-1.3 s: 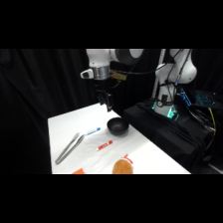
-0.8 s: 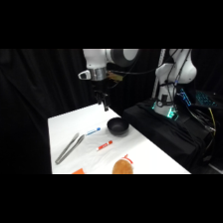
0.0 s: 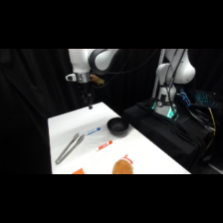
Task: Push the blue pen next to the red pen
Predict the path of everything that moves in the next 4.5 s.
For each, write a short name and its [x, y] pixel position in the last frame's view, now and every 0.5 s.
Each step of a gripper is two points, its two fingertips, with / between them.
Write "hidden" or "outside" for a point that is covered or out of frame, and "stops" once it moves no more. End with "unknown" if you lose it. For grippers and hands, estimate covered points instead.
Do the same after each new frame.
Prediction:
blue marker pen: [93, 131] [93, 131] [93, 131] [93, 131] [93, 131] [93, 132] [94, 134] [99, 139] [104, 147] [108, 153]
red marker pen: [104, 146] [104, 146] [104, 146] [104, 146] [104, 146] [104, 146] [104, 146] [104, 146] [107, 150] [112, 158]
black robot gripper: [86, 104]/[91, 109] [86, 112]/[89, 115] [86, 120]/[87, 121] [88, 125]/[89, 126] [89, 128]/[90, 128] [90, 129]/[91, 130] [93, 132]/[94, 133] [99, 138]/[100, 139] [109, 145]/[110, 146] [116, 146]/[117, 147]

